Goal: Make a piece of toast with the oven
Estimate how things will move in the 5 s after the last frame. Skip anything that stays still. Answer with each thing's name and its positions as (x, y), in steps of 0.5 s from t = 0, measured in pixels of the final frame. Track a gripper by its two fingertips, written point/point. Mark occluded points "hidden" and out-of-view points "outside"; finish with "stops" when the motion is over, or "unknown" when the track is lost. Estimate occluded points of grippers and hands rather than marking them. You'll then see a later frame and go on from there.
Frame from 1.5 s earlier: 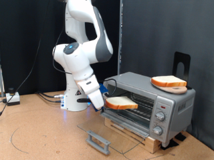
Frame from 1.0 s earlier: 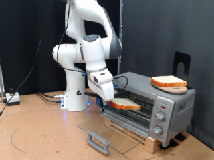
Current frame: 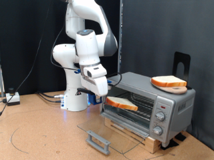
slice of bread: (122, 104) (126, 103) (130, 102) (133, 102) (132, 103) (132, 103) (132, 103) (133, 103) stops
fork with blue grip block: (96, 98) (100, 98) (105, 98) (106, 98) (100, 99) (98, 99) (98, 99) (93, 100) (89, 101) (93, 91) (99, 78)
gripper: (97, 101)/(93, 99) (104, 100)/(100, 97) (112, 99)/(108, 96) (107, 101)/(103, 98) (101, 102)/(97, 100) (99, 102)/(96, 99) (99, 102)/(96, 99) (100, 103)/(97, 99) (90, 103)/(88, 100) (93, 98)/(92, 96) (99, 80)/(97, 79)

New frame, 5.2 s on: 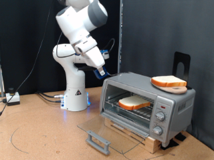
fork with blue grip block: (101, 72) (114, 67) (124, 62) (131, 60) (134, 66) (135, 72) (135, 73) stops
gripper: (102, 75)/(100, 74) (114, 70)/(111, 69) (126, 64)/(122, 62) (134, 61)/(129, 60) (136, 67)/(132, 66) (137, 74)/(133, 72) (142, 69)/(135, 67) (142, 60)/(135, 59) (132, 61)/(125, 59) (117, 64)/(112, 61) (106, 66)/(103, 63)

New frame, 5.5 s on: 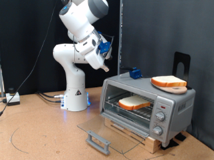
glass oven door with handle: (111, 134) (111, 134) (111, 134) (111, 134) (111, 134) (111, 134) (111, 134) (111, 134) (111, 134) (111, 133) (113, 126)
gripper: (108, 69)/(110, 60) (102, 75)/(107, 62) (87, 85)/(94, 70) (81, 90)/(88, 75) (72, 99)/(83, 83) (70, 106)/(80, 90) (67, 123)/(78, 107) (69, 127)/(79, 110) (71, 134)/(80, 118) (84, 129)/(91, 113) (86, 115)/(91, 98)

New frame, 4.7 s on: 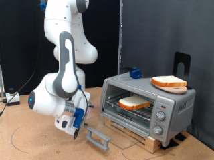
glass oven door with handle: (111, 132) (115, 122) (120, 114) (125, 109) (127, 106) stops
gripper: (87, 124)/(93, 108) (87, 110)/(91, 93) (94, 99)/(96, 82) (105, 96)/(108, 80) (107, 95)/(110, 79) (92, 103)/(99, 87) (86, 106)/(93, 90) (95, 108)/(101, 90) (101, 110)/(105, 92) (106, 114)/(109, 93) (115, 117)/(115, 96)

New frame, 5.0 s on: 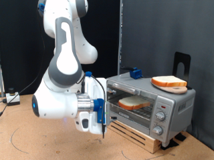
gripper: (115, 117)/(115, 96) (126, 127)/(125, 106) (137, 138)/(136, 117) (143, 139)/(143, 119) (150, 138)/(150, 118) (153, 137)/(153, 118) (154, 131)/(154, 122) (154, 124)/(154, 124) (153, 124)/(153, 124) (149, 136)/(148, 122) (153, 140)/(153, 120)

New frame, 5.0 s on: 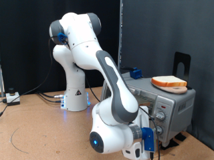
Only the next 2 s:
gripper: (153, 140)/(153, 120) (156, 140)/(155, 123) (156, 134)/(156, 129) stops

